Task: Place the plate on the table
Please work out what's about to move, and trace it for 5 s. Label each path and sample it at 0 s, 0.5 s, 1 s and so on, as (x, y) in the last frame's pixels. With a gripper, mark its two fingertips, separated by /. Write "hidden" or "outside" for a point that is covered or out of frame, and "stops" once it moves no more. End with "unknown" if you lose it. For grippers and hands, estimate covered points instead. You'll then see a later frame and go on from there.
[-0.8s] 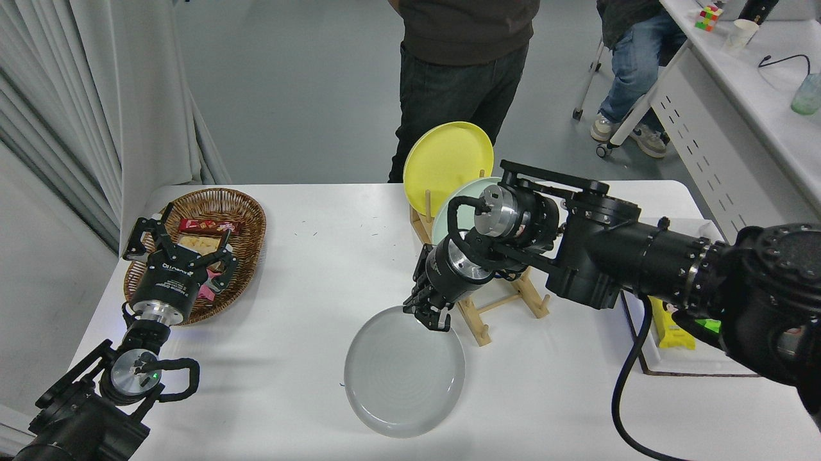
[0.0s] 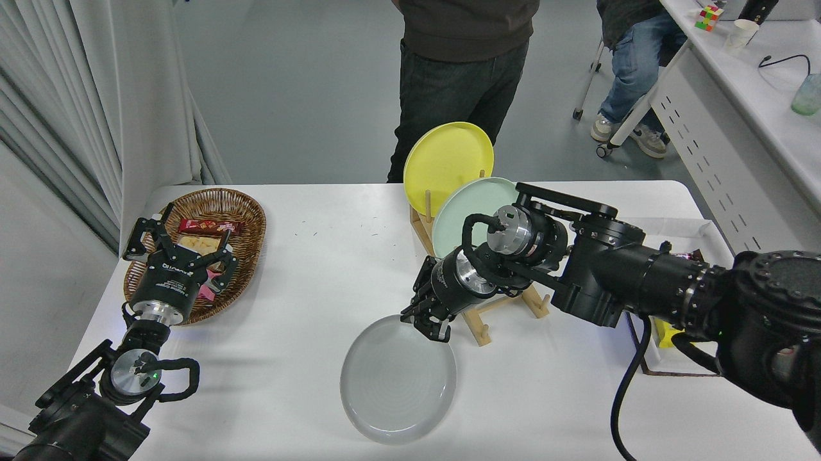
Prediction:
grey plate: (398, 379) (395, 382) (405, 387) (412, 403) (414, 409) (415, 401) (412, 393) (412, 385) stops
robot's right gripper: (404, 316)/(404, 316) (404, 320)/(404, 320) (418, 327)/(418, 327) (432, 349)/(432, 349) (438, 359)/(438, 359) (427, 343)/(427, 343) (422, 332)/(422, 332) (423, 325)/(423, 325) (420, 322)/(420, 322) (421, 321)/(421, 321) (424, 314)/(424, 320)

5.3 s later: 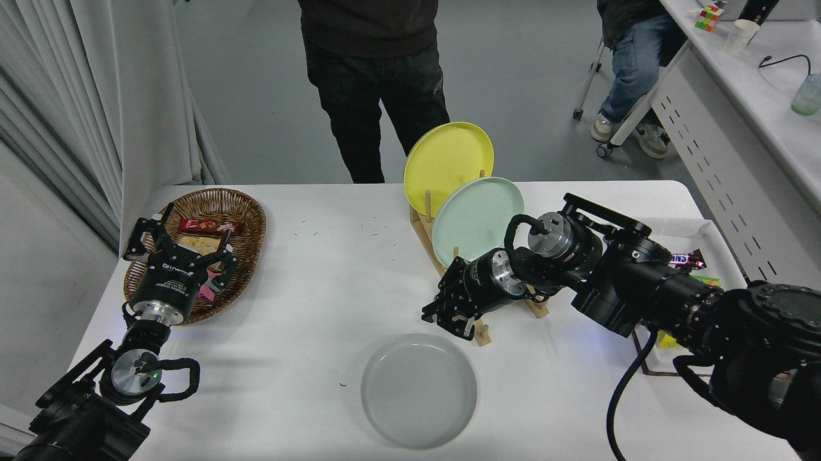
robot's right gripper: (425, 310)/(424, 318) (424, 283)/(428, 334) (404, 275)/(418, 330) (378, 266)/(399, 322) (319, 257)/(351, 320) (339, 161)/(365, 239) outside/(422, 97) outside/(530, 19) (655, 19)/(613, 76) (658, 125)/(616, 174) (667, 183)/(621, 222)

